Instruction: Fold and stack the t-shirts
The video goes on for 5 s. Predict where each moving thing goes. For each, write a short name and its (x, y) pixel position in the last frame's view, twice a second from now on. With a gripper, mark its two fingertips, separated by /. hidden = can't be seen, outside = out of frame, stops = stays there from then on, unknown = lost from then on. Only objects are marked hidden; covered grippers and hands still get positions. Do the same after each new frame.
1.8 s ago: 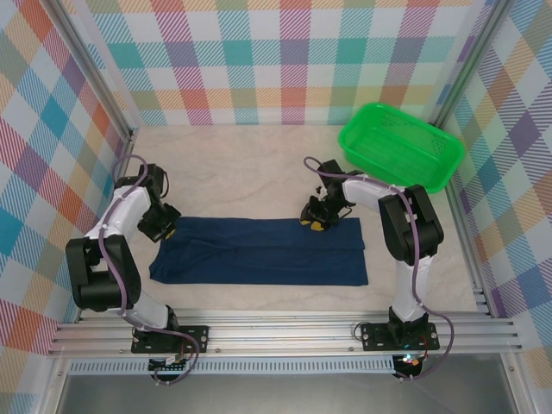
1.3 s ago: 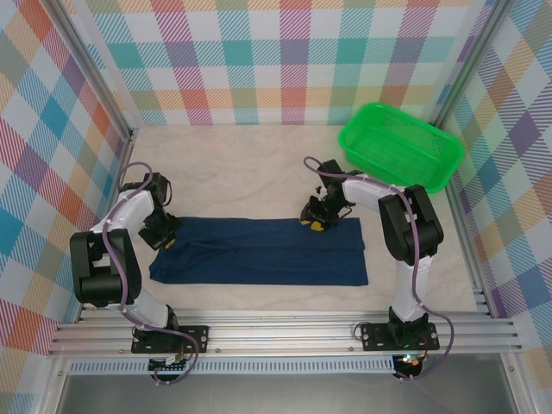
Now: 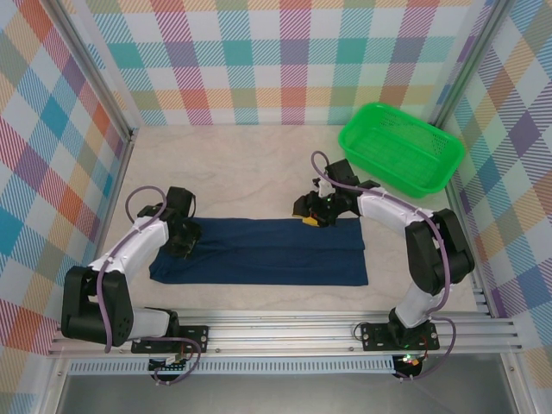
robot's left gripper: (190, 252)/(195, 243) (191, 252)/(195, 244) (190, 246)/(194, 238) (193, 242)/(194, 242) (201, 258)/(201, 257) (208, 271)/(208, 271) (210, 281)/(216, 270) (211, 262)/(212, 260) (221, 274)/(222, 272) (210, 254)/(211, 251) (212, 247)/(213, 245)
robot's right gripper: (293, 215)/(303, 220) (293, 216)/(302, 222) (292, 216)/(302, 221) (291, 217)/(301, 222) (291, 217)/(301, 222) (292, 218)/(301, 224) (293, 223)/(303, 228) (303, 226)/(311, 231) (304, 226)/(313, 230) (331, 227)/(340, 233) (335, 237)/(344, 243)

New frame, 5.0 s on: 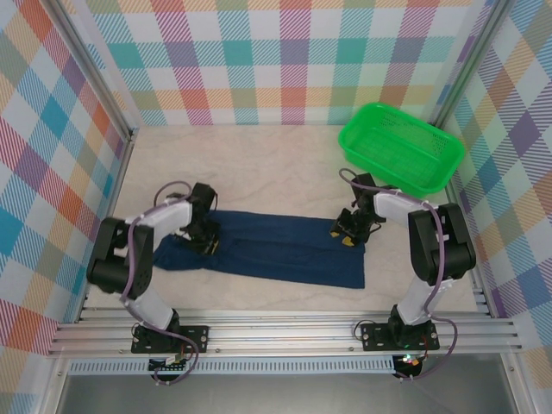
navy t-shirt with cartoon print: (262, 247) (283, 213) (278, 207) (278, 207) (278, 207) (278, 207) (278, 207) (278, 207) (278, 207) (276, 224) (276, 213)
robot's left gripper: (211, 251)/(212, 249) (244, 173)/(246, 171) (258, 161)/(261, 157) (225, 166)/(230, 160) (237, 298)/(247, 291) (242, 288)/(249, 283) (247, 282)/(247, 281) (248, 281)/(248, 281) (247, 281)/(247, 280) (241, 294)/(241, 294) (240, 261)/(241, 261)
robot's right gripper: (335, 236)/(344, 242) (314, 261)/(323, 269) (283, 256)/(290, 266) (314, 222)/(326, 233) (318, 273)/(331, 280) (314, 277)/(327, 283) (314, 281)/(325, 286) (306, 277)/(317, 282) (311, 279)/(311, 279) (307, 297)/(308, 297) (304, 266)/(304, 266)

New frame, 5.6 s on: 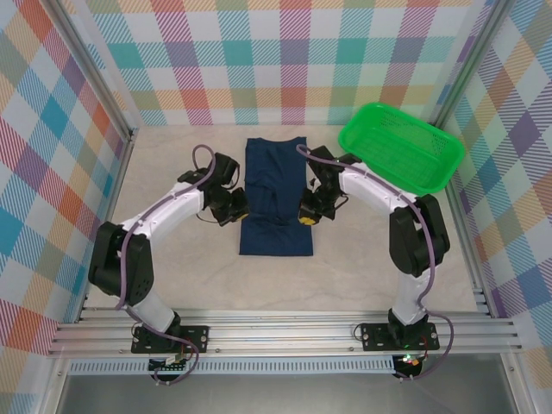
navy t-shirt with cartoon print: (276, 198) (276, 195) (276, 193) (276, 193) (276, 193) (276, 193) (276, 193) (276, 193) (276, 196) (273, 220) (271, 236)
robot's left gripper: (244, 214)/(244, 214) (244, 203)/(244, 203) (243, 192)/(254, 186) (233, 226)/(242, 218) (242, 242)/(251, 235) (248, 244)/(248, 244) (238, 240)/(247, 234) (241, 245)/(249, 241) (249, 236)/(249, 236) (249, 257)/(250, 257) (256, 298)/(256, 298)
robot's right gripper: (303, 221)/(303, 222) (303, 206)/(303, 206) (301, 196)/(313, 202) (311, 208)/(321, 213) (312, 236)/(324, 243) (301, 238)/(312, 244) (303, 238)/(309, 241) (302, 242)/(312, 246) (300, 239)/(301, 239) (304, 252)/(304, 252) (307, 285)/(307, 285)

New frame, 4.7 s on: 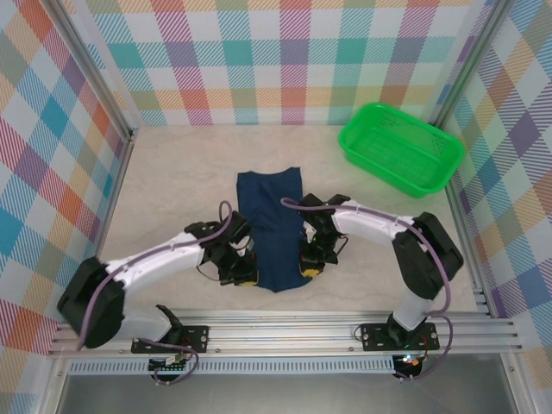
navy t-shirt with cartoon print: (273, 229) (270, 241) (269, 241) (268, 230) (260, 219) (256, 215) (256, 214) (255, 213) (255, 213) (255, 213) (231, 201)
robot's left gripper: (254, 282)/(254, 282) (253, 295)/(253, 295) (236, 256)/(236, 256) (231, 221)/(231, 220) (224, 202)/(224, 202) (212, 200)/(220, 191) (231, 207)/(235, 202) (227, 204)/(236, 197) (248, 206)/(258, 198) (282, 215)/(295, 210) (267, 213)/(274, 213)
robot's right gripper: (306, 274)/(306, 274) (309, 286)/(310, 286) (301, 238)/(302, 238) (293, 202)/(293, 202) (280, 187)/(281, 188) (287, 174)/(295, 179) (267, 191)/(268, 192) (275, 182)/(278, 184) (289, 174)/(299, 180) (328, 196)/(339, 203) (334, 203)/(344, 211)

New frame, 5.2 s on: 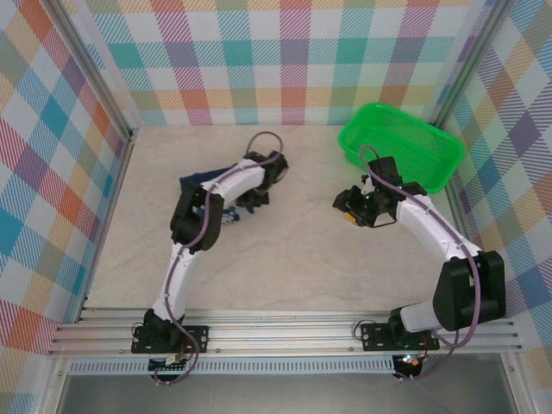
navy t-shirt with cartoon print: (219, 195) (181, 167) (172, 158) (170, 156) stops
robot's left gripper: (240, 204)/(246, 204) (200, 175)/(206, 175) (187, 161)/(199, 162) (169, 169)/(182, 157) (161, 187)/(166, 174) (150, 178)/(154, 167) (147, 181)/(161, 156) (156, 209)/(176, 184) (147, 240)/(178, 227) (162, 228)/(192, 220) (166, 215)/(195, 208)
robot's right gripper: (335, 207)/(345, 215) (338, 215)/(347, 224) (337, 220)/(346, 228) (334, 211)/(343, 220) (335, 218)/(344, 226) (336, 217)/(344, 225) (337, 201)/(350, 212) (331, 173)/(347, 187) (374, 217)/(407, 225) (374, 222)/(405, 225) (371, 203)/(400, 206)

